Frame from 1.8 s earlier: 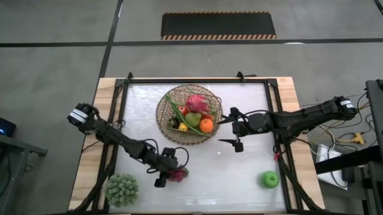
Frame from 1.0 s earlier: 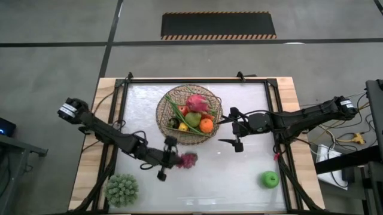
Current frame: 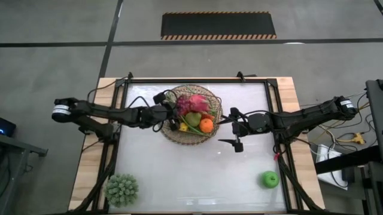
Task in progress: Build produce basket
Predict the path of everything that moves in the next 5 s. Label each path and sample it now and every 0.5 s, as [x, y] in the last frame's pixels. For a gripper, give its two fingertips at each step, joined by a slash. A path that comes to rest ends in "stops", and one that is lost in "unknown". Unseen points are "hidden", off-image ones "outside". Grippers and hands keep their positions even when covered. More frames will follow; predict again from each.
green apple: [270, 179] [270, 179] [270, 179] [270, 179] [270, 179] [270, 179] [269, 180] [263, 184] [261, 185] [254, 180] [228, 151]
robot's left gripper: [181, 107]/[181, 107] [177, 107]/[179, 112] [181, 116]/[183, 122] [189, 125]/[191, 132] [191, 127]/[193, 135] [191, 128]/[192, 135] [191, 128]/[192, 135] [191, 127]/[192, 135] [191, 127]/[192, 135] [191, 128]/[192, 135] [185, 129]/[187, 136]
robot's right gripper: [218, 140]/[216, 125] [218, 139]/[216, 125] [220, 143]/[220, 131] [229, 166]/[230, 157] [238, 166]/[244, 155] [263, 167]/[274, 158] [264, 185]/[277, 180] [266, 184]/[279, 179] [261, 188]/[274, 183] [258, 188]/[269, 183] [231, 160]/[238, 152]

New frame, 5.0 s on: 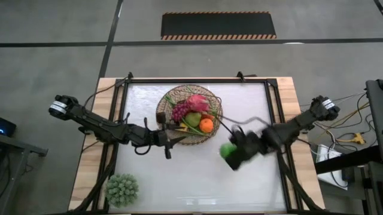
green apple: [228, 151] [220, 141] [211, 131] [205, 124] [206, 124] stops
robot's left gripper: [185, 129]/[187, 136] [172, 122]/[174, 129] [169, 120]/[171, 128] [169, 121]/[171, 128] [170, 122]/[171, 130] [168, 119]/[170, 126] [166, 145]/[165, 148] [160, 142]/[160, 142] [153, 132]/[153, 132] [149, 128]/[149, 129] [149, 126]/[149, 126]
robot's right gripper: [231, 160]/[238, 152] [210, 127]/[216, 116] [207, 124]/[211, 114] [207, 129]/[211, 117] [208, 125]/[212, 111] [205, 118]/[206, 106] [204, 126]/[203, 121] [220, 125]/[220, 123] [232, 116]/[232, 115] [241, 120]/[241, 118] [251, 123]/[251, 121]

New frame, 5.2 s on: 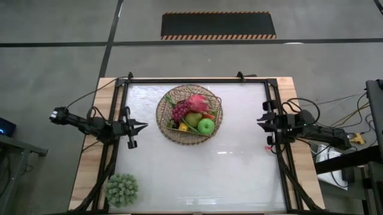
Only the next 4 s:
robot's left gripper: [149, 126]/[149, 126] [151, 128]/[151, 128] [153, 129]/[153, 129] [154, 130]/[154, 131] [155, 132]/[155, 132] [156, 133]/[156, 133] [157, 133]/[157, 133] stops
robot's right gripper: [251, 124]/[251, 122] [246, 125]/[245, 124] [242, 134]/[241, 132] stops

